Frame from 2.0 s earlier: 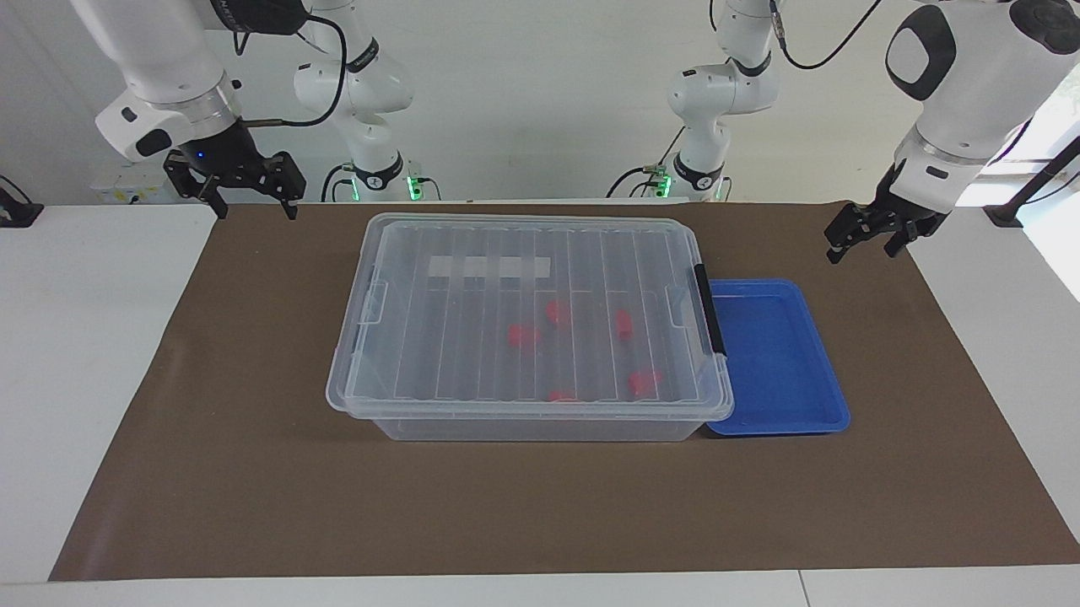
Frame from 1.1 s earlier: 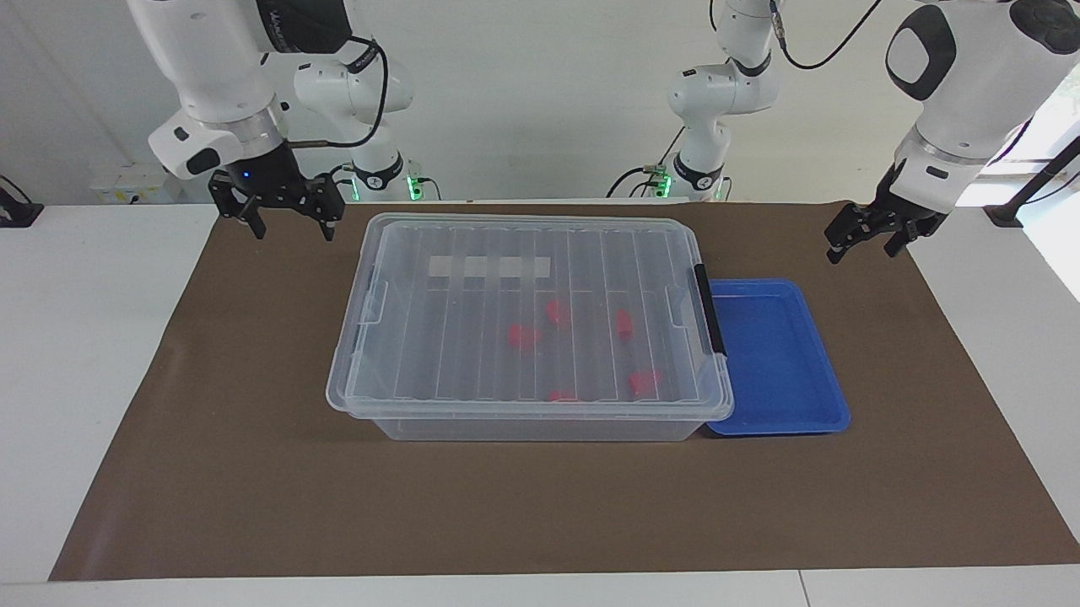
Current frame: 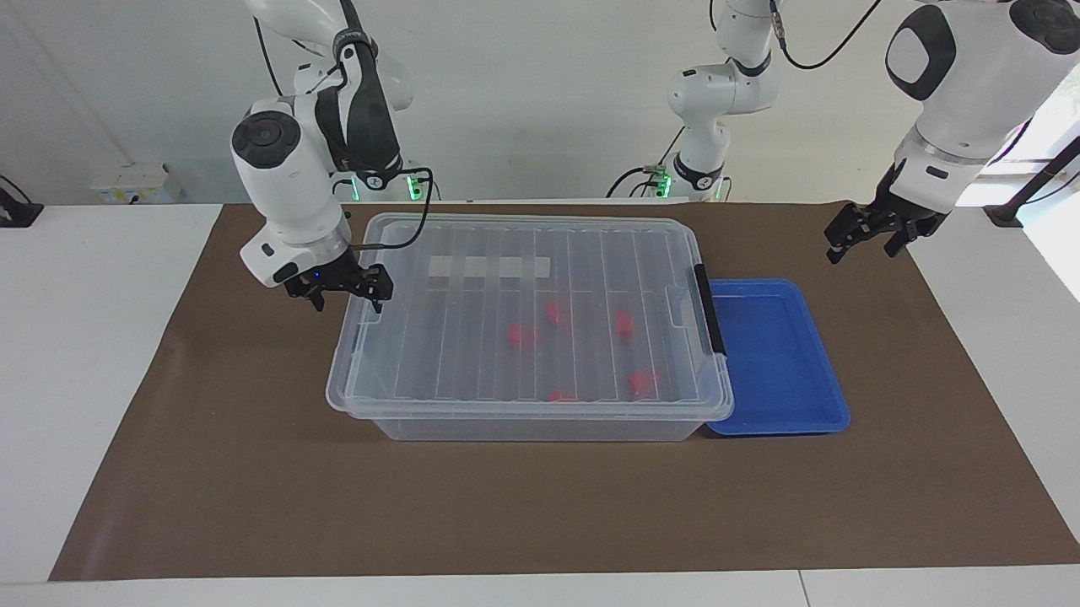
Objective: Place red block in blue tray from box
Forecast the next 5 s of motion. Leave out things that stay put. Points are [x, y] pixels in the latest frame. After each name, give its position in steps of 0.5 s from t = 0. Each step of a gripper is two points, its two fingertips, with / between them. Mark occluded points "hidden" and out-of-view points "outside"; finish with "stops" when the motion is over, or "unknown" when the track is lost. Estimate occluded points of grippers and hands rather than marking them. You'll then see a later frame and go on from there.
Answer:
clear plastic box lid: [530, 314] [530, 314] [522, 314] [504, 314] [467, 314] [448, 314] [420, 314] [406, 312] [396, 312] stops
robot's left gripper: [839, 256]/[893, 249] [839, 256]/[893, 249] [839, 256]/[893, 249] [839, 256]/[893, 249] [837, 254]/[890, 247] [793, 264]/[849, 260] [716, 273]/[770, 271] [674, 282]/[725, 280] [633, 288]/[681, 284] [612, 306]/[658, 302] [610, 317]/[652, 312]
robot's right gripper: [325, 306]/[378, 308] [326, 301]/[379, 303] [306, 304]/[359, 303] [280, 307]/[334, 303] [250, 310]/[305, 304] [227, 313]/[283, 304] [206, 312]/[263, 302] [193, 310]/[250, 299] [186, 309]/[243, 298] [184, 309]/[242, 298] [177, 293]/[238, 281]

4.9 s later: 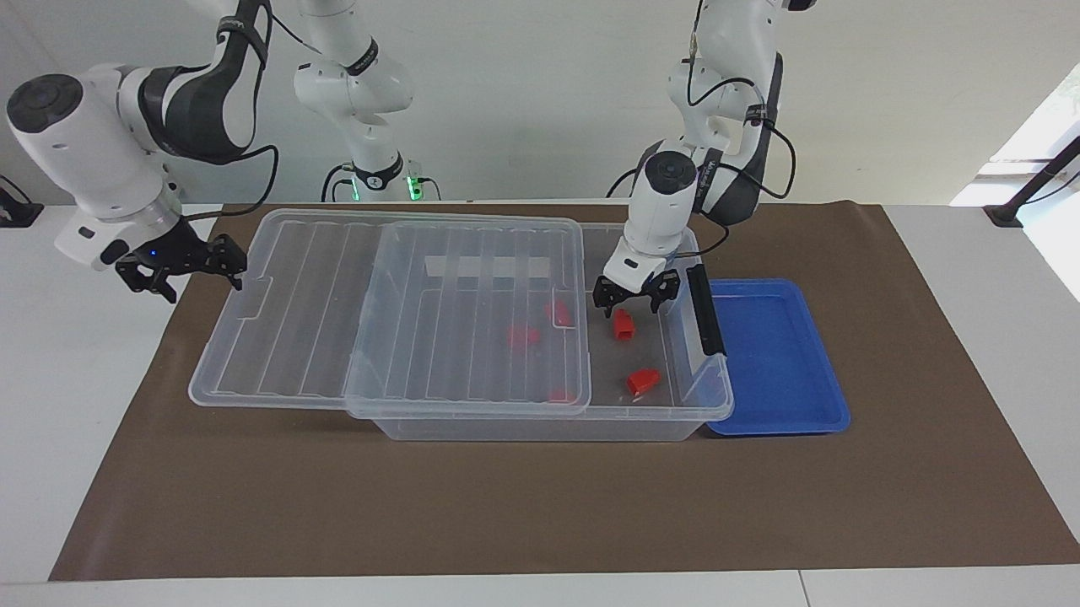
clear plastic box lid: [393, 312] [393, 312] [393, 312] [393, 312] [393, 312] [393, 312] [393, 312] [393, 312] [393, 312] [405, 312] [429, 314]
red block: [623, 325] [623, 325] [626, 321] [638, 299] [662, 283] [745, 294] [769, 328] [759, 358] stops
robot's left gripper: [610, 316]/[653, 311] [606, 329]/[644, 323] [610, 330]/[638, 325] [620, 319]/[636, 315] [652, 274]/[668, 270] [745, 280]/[763, 277] [760, 328]/[777, 326] [751, 365]/[767, 364] [751, 367]/[783, 365] [760, 340]/[807, 337] [790, 298]/[843, 295]
robot's right gripper: [175, 297]/[236, 285] [203, 245]/[268, 237] [232, 226]/[297, 223] [232, 217]/[296, 214] [233, 216]/[298, 214] [221, 223]/[287, 222] [183, 255]/[211, 253] [205, 290]/[205, 289] [216, 297]/[216, 297] [232, 301]/[233, 301] [256, 306]/[256, 306]

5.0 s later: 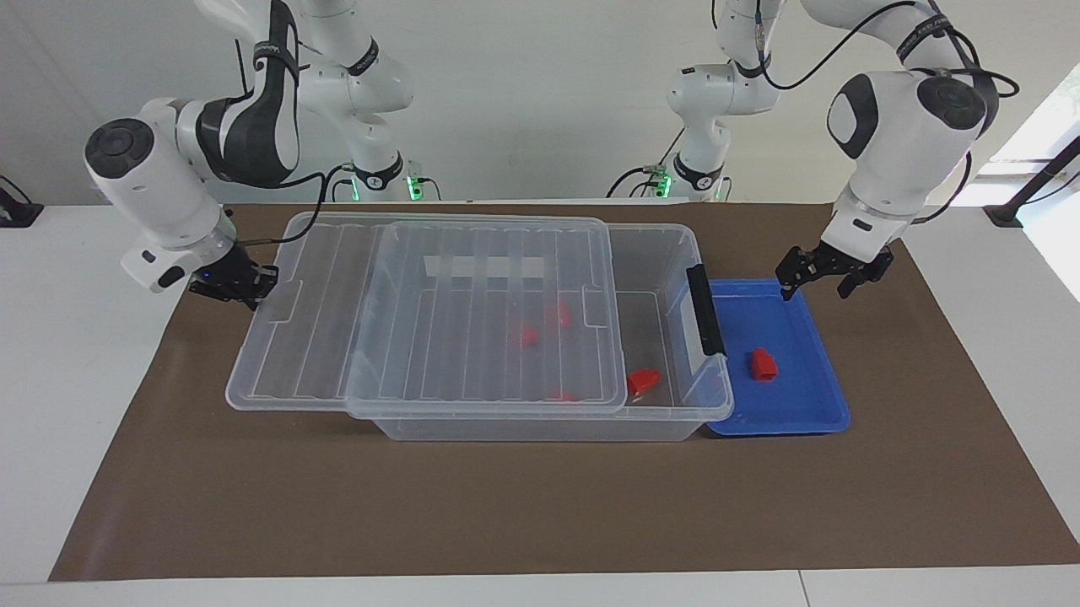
clear plastic box lid: [430, 314] [445, 314] [466, 314] [483, 314] [495, 314] [505, 314] [508, 314] [514, 314] stops
robot's left gripper: [791, 297]/[844, 293] [819, 257]/[874, 252] [827, 253]/[880, 248] stops
robot's right gripper: [256, 306]/[257, 306] [273, 307]/[274, 307] [290, 307]/[290, 307] [307, 309]/[307, 309] [318, 308]/[319, 308] [330, 307]/[331, 307] [331, 308]/[332, 308] [334, 307]/[335, 307] [342, 306]/[342, 306] [338, 304]/[339, 304] [321, 289]/[327, 289]

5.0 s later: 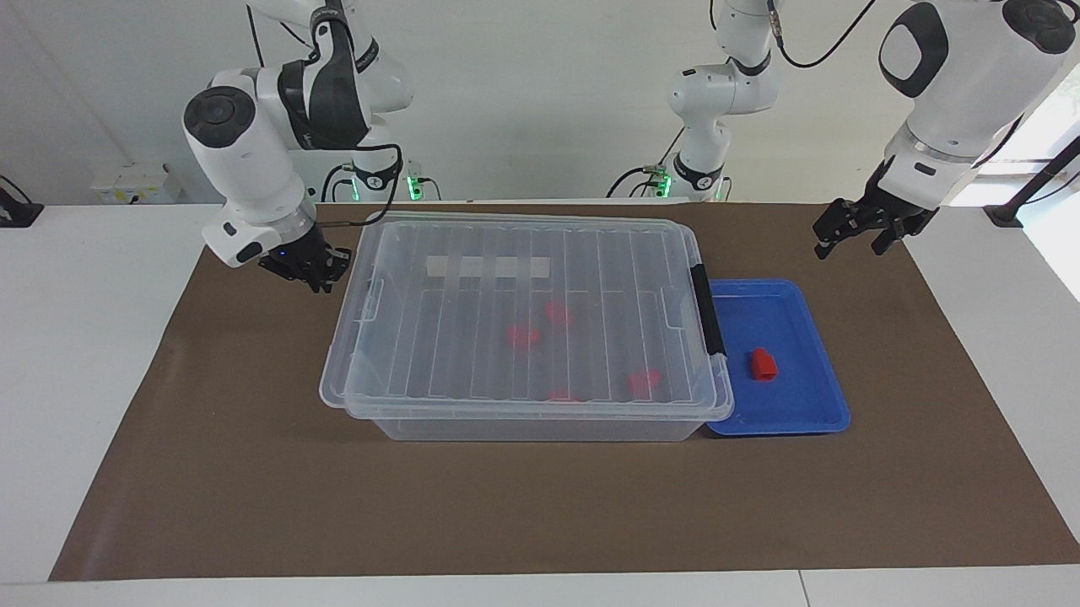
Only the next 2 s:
robot's right gripper: [320, 288]/[327, 288] [255, 236]/[309, 239] [234, 222]/[297, 226] stops

